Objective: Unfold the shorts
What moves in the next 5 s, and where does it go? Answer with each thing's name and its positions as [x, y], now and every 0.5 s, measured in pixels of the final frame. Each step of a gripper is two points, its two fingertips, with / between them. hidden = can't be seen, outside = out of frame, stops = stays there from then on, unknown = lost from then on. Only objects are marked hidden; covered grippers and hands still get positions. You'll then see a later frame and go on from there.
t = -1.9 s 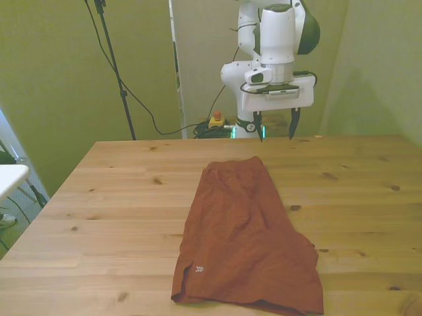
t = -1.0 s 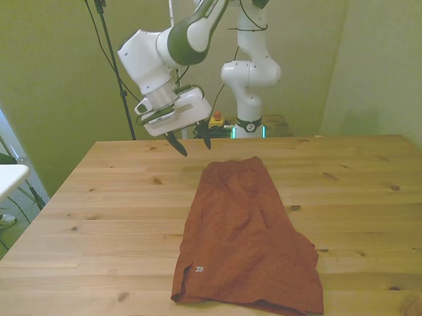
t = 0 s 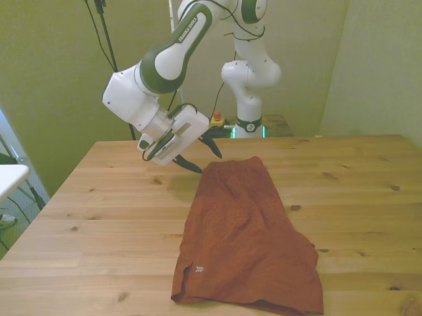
rust-orange shorts: [245, 242] [245, 242] [245, 242] [245, 241] [246, 240] [248, 238] [252, 235] [254, 233] [256, 230] stops
gripper: [201, 169]/[219, 156] [206, 172]/[225, 158] [208, 172]/[224, 159] [212, 169]/[220, 163] [215, 164]/[215, 164] [244, 145]/[244, 145] [286, 143]/[286, 143] [306, 144]/[306, 144] [314, 146]/[314, 146] [321, 140]/[324, 137] [277, 170]/[297, 162]

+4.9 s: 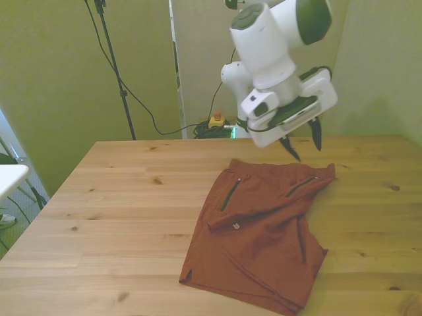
rust-orange shorts: [258, 230] [258, 230] [258, 230] [258, 230] [258, 230] [258, 231] [258, 231] [260, 231] [264, 232] [279, 235] [290, 238]
gripper: [294, 161]/[310, 153] [226, 193]/[256, 191] [202, 203]/[224, 215] [212, 216]/[236, 228] [217, 220]/[234, 229] [221, 223]/[228, 226] [241, 224]/[241, 224] [281, 204]/[281, 204] [335, 210]/[335, 210] [382, 228]/[382, 228] [405, 240]/[405, 240]

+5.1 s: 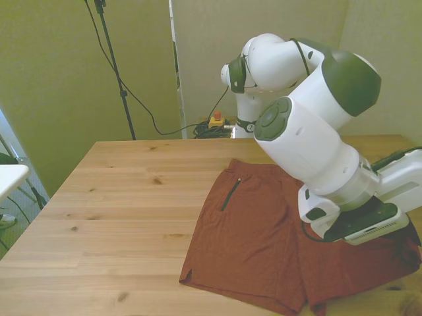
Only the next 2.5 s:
gripper: [410, 240]/[410, 240] outside outside [360, 253]/[395, 252] [335, 210]/[383, 209] [323, 179]/[365, 176]

